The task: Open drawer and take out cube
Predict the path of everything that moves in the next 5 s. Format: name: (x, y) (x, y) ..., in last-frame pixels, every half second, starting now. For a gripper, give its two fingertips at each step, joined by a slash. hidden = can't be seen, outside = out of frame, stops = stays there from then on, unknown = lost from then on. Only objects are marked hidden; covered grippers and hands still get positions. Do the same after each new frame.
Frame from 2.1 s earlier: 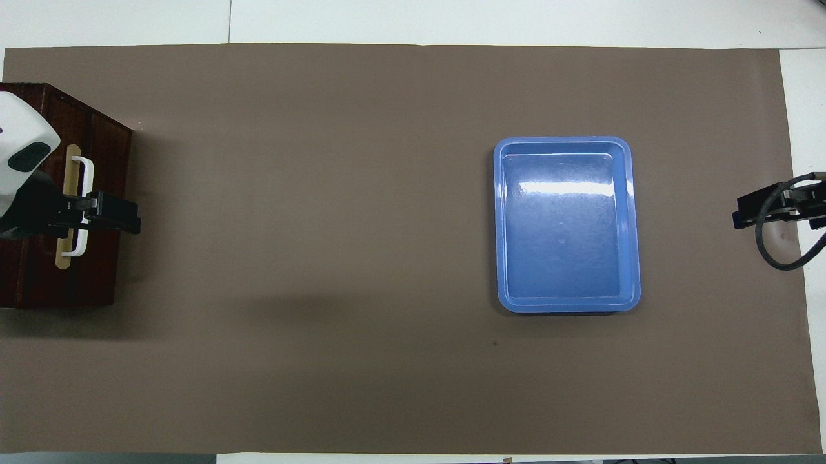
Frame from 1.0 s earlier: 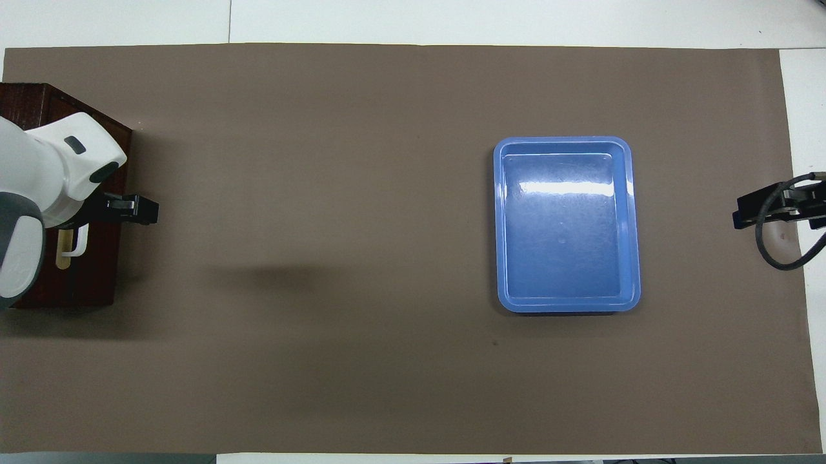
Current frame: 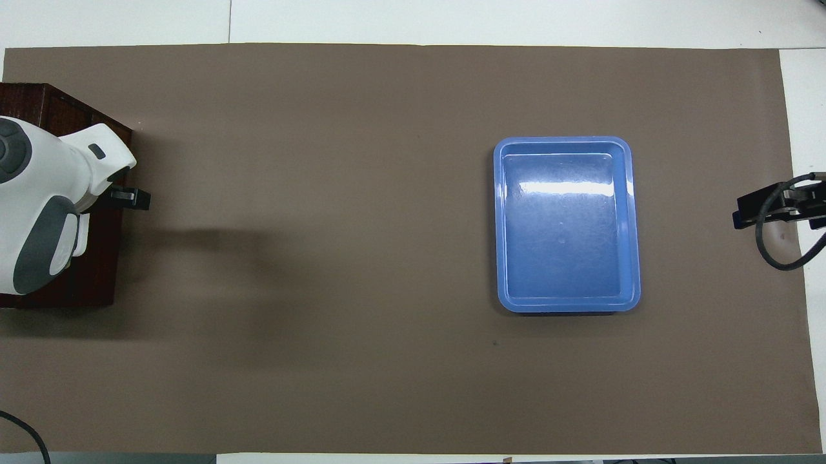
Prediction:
wooden drawer with white handle: (67, 206) (67, 206) (67, 206) (68, 205) (77, 200) (82, 200) stops
robot's left gripper: (133, 203)/(73, 196) (136, 201)/(78, 194) (140, 202)/(82, 195) (164, 201)/(108, 190) (191, 204)/(137, 190) (200, 206)/(147, 191) (208, 199)/(150, 187) (145, 175)/(78, 178) (83, 150)/(37, 197) (63, 153)/(58, 211) (54, 164)/(67, 216)

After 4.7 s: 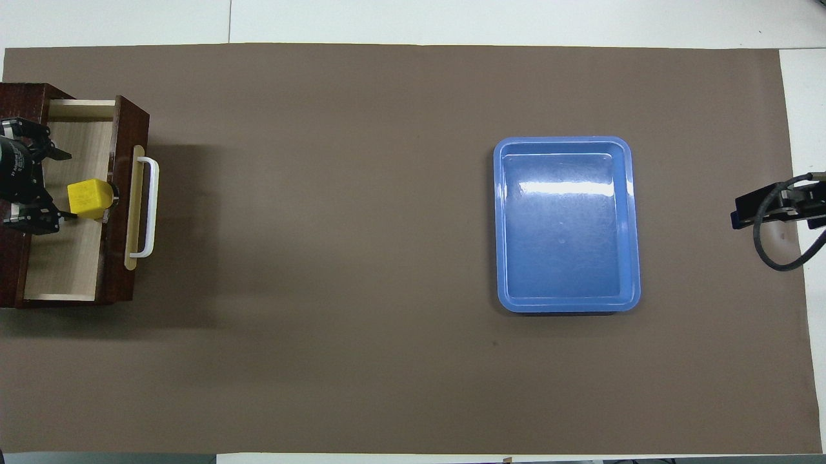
yellow cube: (90, 197) (90, 197) (90, 197) (90, 197) (89, 193) (63, 178) (173, 179) (267, 183) (316, 194) (330, 200) (334, 201)
robot's left gripper: (61, 160)/(67, 215) (52, 164)/(69, 216) (63, 171)/(78, 220) (70, 177)/(84, 219) (78, 184)/(87, 212) (44, 162)/(53, 194) (176, 147)/(175, 183) (255, 168)/(258, 202) (303, 180)/(309, 212) (314, 185)/(320, 217) (318, 186)/(324, 218)
robot's right gripper: (809, 220)/(738, 220) (807, 220)/(735, 220) (807, 220)/(735, 220) (807, 220)/(736, 220) (808, 220)/(736, 220) (812, 224)/(741, 223) (717, 250)/(660, 222) (564, 271)/(533, 221) (448, 268)/(435, 215) (421, 261)/(407, 208) (383, 208)/(375, 154)

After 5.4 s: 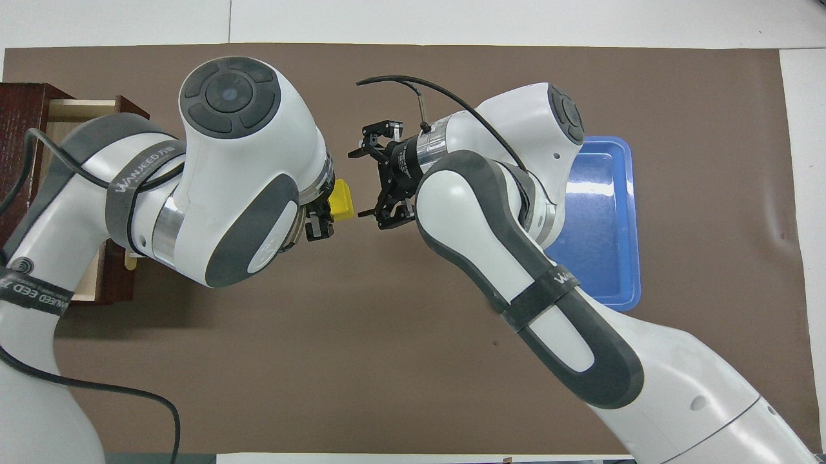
wooden drawer with white handle: (85, 200) (85, 200) (85, 200) (85, 200) (85, 200) (85, 200) (85, 200) (85, 200) (84, 201) (75, 202) (69, 205)
yellow cube: (334, 200) (336, 198) (336, 198) (339, 200) (341, 198) (342, 195) (412, 169) (518, 161) (567, 213) (578, 238) (577, 244)
robot's left gripper: (319, 186)/(325, 217) (320, 185)/(326, 217) (319, 185)/(325, 217) (322, 187)/(327, 219) (325, 182)/(332, 214) (313, 165)/(324, 221) (261, 165)/(263, 219) (192, 174)/(186, 226) (138, 175)/(129, 227) (114, 175)/(102, 227) (65, 174)/(50, 226)
robot's right gripper: (355, 220)/(344, 166) (352, 230)/(340, 178) (343, 237)/(330, 185) (340, 223)/(333, 190) (344, 217)/(337, 185) (348, 214)/(341, 182) (407, 177)/(403, 145) (541, 175)/(540, 145) (577, 230)/(573, 203) (573, 255)/(567, 229) (573, 258)/(567, 232)

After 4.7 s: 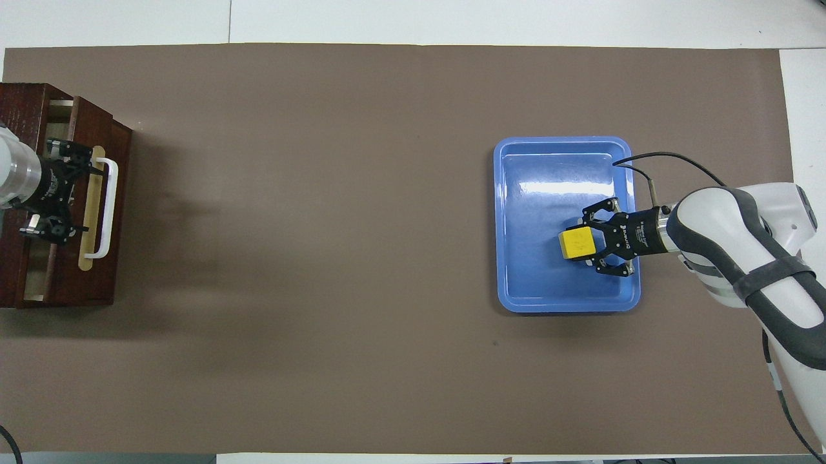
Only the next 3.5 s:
robot's left gripper: (94, 175)/(80, 226) (66, 174)/(50, 226) (86, 145)/(65, 200) (131, 165)/(72, 202) (132, 198)/(62, 204) (143, 206)/(76, 211) (143, 208)/(76, 212) (143, 213)/(76, 217)
robot's right gripper: (573, 256)/(566, 230) (573, 258)/(567, 232) (576, 255)/(571, 229) (573, 244)/(570, 218) (577, 252)/(570, 208) (606, 237)/(590, 191) (724, 208)/(673, 178) outside/(758, 218)

